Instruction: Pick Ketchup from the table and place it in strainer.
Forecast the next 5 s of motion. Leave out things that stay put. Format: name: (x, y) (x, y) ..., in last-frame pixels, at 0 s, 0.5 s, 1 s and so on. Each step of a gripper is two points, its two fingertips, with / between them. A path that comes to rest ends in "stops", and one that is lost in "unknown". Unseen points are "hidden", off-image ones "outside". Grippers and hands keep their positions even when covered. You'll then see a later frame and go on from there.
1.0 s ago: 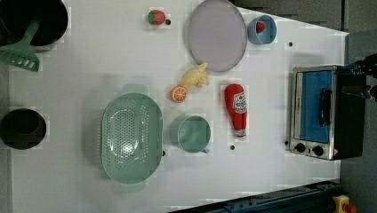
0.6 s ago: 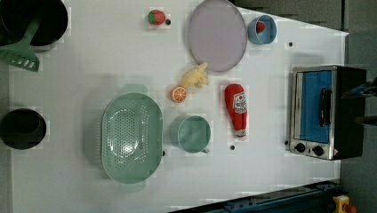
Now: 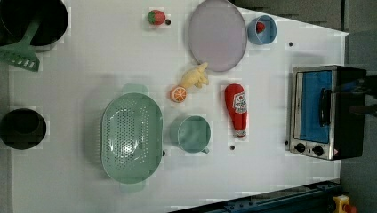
red ketchup bottle: (237, 108) (237, 108) (237, 108) (237, 108) (236, 108) (241, 106) (256, 104) (268, 105) (234, 117) (168, 132) (131, 137)
robot gripper: (332, 91)/(350, 109) (277, 98)/(307, 100) (258, 104)/(284, 105) (241, 111)/(265, 110) (229, 116)/(248, 114) (230, 116)/(244, 115) (243, 114)/(256, 113) (252, 115)/(267, 116) (216, 126)/(233, 127) (149, 138)/(167, 138) (126, 137)/(147, 138)

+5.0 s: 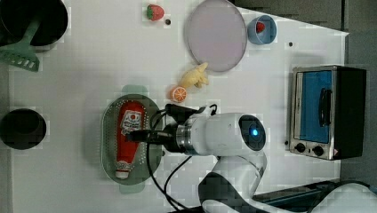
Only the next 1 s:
robot gripper: (126, 137)/(147, 138) (184, 104)/(210, 116) (270, 94)/(290, 118)

